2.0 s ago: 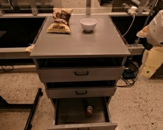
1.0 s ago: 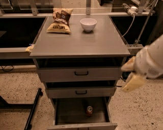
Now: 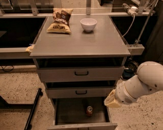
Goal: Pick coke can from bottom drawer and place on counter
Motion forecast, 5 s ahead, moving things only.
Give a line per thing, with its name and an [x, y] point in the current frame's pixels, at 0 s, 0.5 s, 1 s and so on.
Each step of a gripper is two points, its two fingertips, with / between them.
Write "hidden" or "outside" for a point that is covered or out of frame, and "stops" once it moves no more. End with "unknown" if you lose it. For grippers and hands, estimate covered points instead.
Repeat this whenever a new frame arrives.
gripper with yellow fingers: [104, 102]/[105, 105] [102, 100]/[103, 102] [100, 97]/[101, 99] [99, 100]/[100, 102] [100, 102]/[101, 104] [102, 104]/[103, 106] [102, 106]/[103, 108] [101, 106]/[102, 108] [99, 107]/[99, 109] [96, 108]/[96, 109] [94, 105]/[94, 112]

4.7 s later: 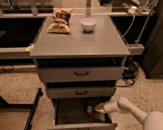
red coke can: [89, 111] [89, 111] [89, 111] [89, 111] [89, 111] [90, 111] [90, 111] [94, 110] [99, 105] [105, 98] [108, 94]
gripper with yellow fingers: [95, 108]/[96, 110] [94, 104]/[94, 113] [93, 100]/[92, 117] [91, 101]/[89, 117] [89, 103]/[88, 116] [88, 104]/[87, 114] [88, 105]/[88, 114] [92, 104]/[92, 113] [98, 98]/[97, 107] [104, 91]/[104, 100] [107, 86]/[106, 95]

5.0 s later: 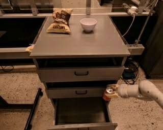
red coke can: [108, 94] [110, 93] [112, 89] [120, 70] [127, 46] [125, 39] [117, 35] [106, 32] [101, 33] [98, 37] [97, 39]
gripper with yellow fingers: [107, 86]/[106, 95] [108, 84]/[107, 94] [111, 79]/[110, 90] [118, 59]/[116, 72] [124, 32]/[123, 47] [122, 26]/[120, 41] [114, 22]/[112, 35] [104, 19]/[102, 31] [99, 21]/[97, 31] [97, 25]/[95, 34] [95, 28]/[93, 37]

